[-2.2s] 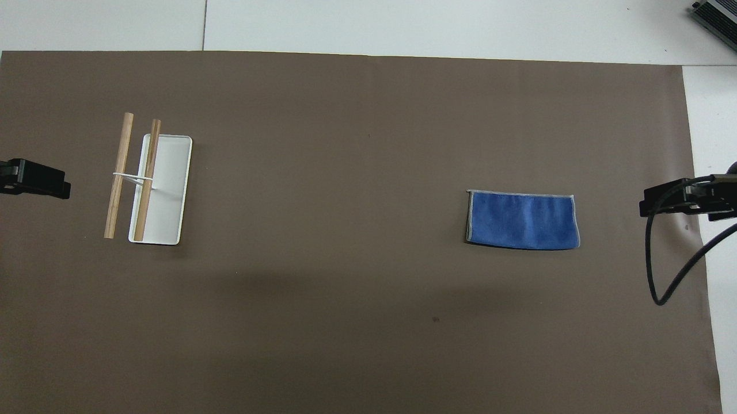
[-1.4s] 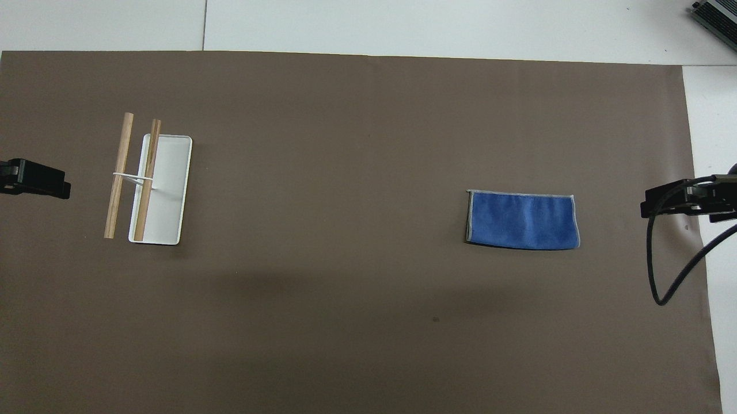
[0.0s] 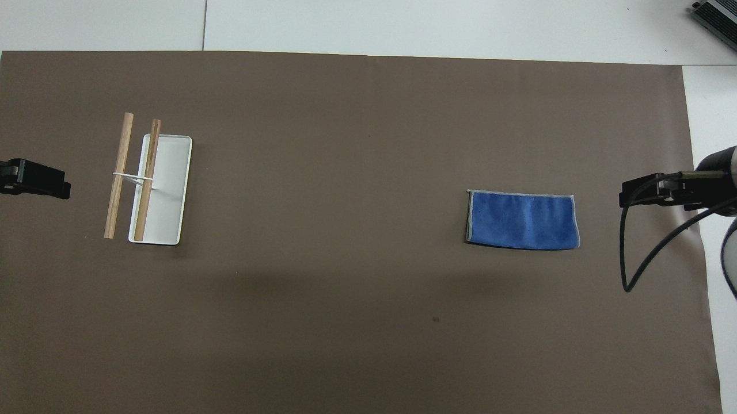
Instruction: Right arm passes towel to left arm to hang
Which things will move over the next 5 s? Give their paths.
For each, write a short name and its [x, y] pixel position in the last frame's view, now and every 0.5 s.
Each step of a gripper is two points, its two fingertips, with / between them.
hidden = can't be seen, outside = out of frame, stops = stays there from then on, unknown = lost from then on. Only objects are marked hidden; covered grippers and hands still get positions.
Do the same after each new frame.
blue towel: [523, 220] [523, 220] [523, 220] [523, 220] [523, 220] [523, 220] [522, 217] [512, 209] [489, 182] [455, 155] [413, 145]
robot's left gripper: [62, 190]/outside [62, 190]/outside [62, 190]/outside [62, 190]/outside [62, 190]/outside [62, 190]/outside [62, 190]/outside [62, 190]/outside [62, 190]/outside [62, 190]/outside [69, 207]/[1, 206]
robot's right gripper: [685, 203]/[624, 200] [598, 195]/[550, 195] [554, 200]/[513, 202] [543, 211]/[504, 211] [541, 213]/[503, 214] [540, 215]/[502, 215] [527, 214]/[512, 214] [515, 208]/[514, 208] [501, 177]/[499, 177] [468, 146]/[466, 145] [430, 138]/[430, 137]

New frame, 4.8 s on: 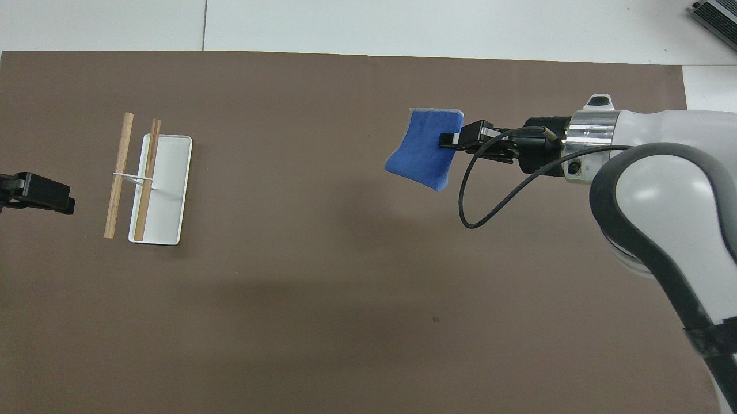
blue towel: [427, 148] [388, 139] [346, 138] [337, 140] [335, 139] [333, 139] [320, 145] [288, 158] [255, 141] [198, 134] [167, 139]
robot's left gripper: [66, 206]/outside [120, 187]/[60, 195] [199, 149]/[159, 184] [269, 116]/[247, 171] [300, 109]/[289, 170] [313, 125]/[312, 158] [304, 132]/[304, 133] [285, 121]/[285, 122] [230, 101]/[230, 103] [173, 100]/[173, 102] [129, 103]/[130, 104]
robot's right gripper: [442, 141]/[441, 141] [406, 128]/[406, 127] [360, 125]/[360, 124] [357, 130]/[357, 129] [357, 127]/[357, 126] [351, 129]/[351, 128] [351, 129]/[351, 128] [367, 135]/[366, 110] [407, 156]/[385, 131] [487, 158]/[450, 151] [542, 163]/[496, 166]

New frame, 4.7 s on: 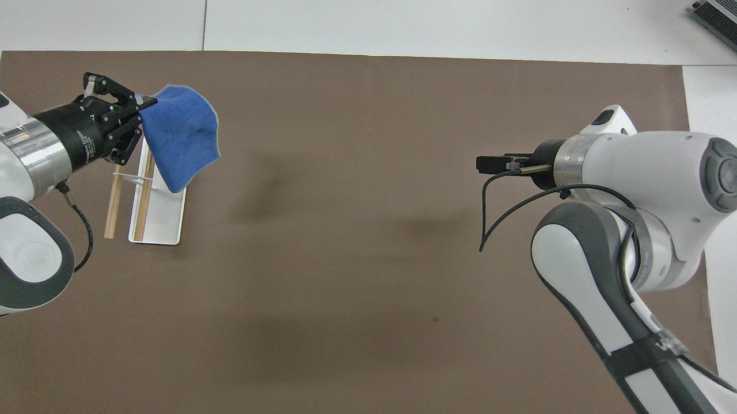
blue towel: [181, 136] [153, 143] [135, 153] [129, 158] [131, 162] [141, 163] stops
robot's left gripper: [151, 100]/[152, 101] [118, 111]/[118, 112] [84, 123]/[85, 124] [71, 145]/[71, 146] [63, 153]/[69, 163] [26, 131]/[58, 176] [59, 125]/[73, 178] [128, 134]/[103, 179] [129, 146]/[76, 166] [112, 161]/[48, 163] [105, 193]/[40, 190]
robot's right gripper: [520, 161]/[479, 162] [563, 163]/[514, 166] [633, 166]/[579, 165] [715, 191]/[652, 185] [724, 202]/[661, 195] [722, 194]/[658, 188] [706, 198]/[645, 193] stops

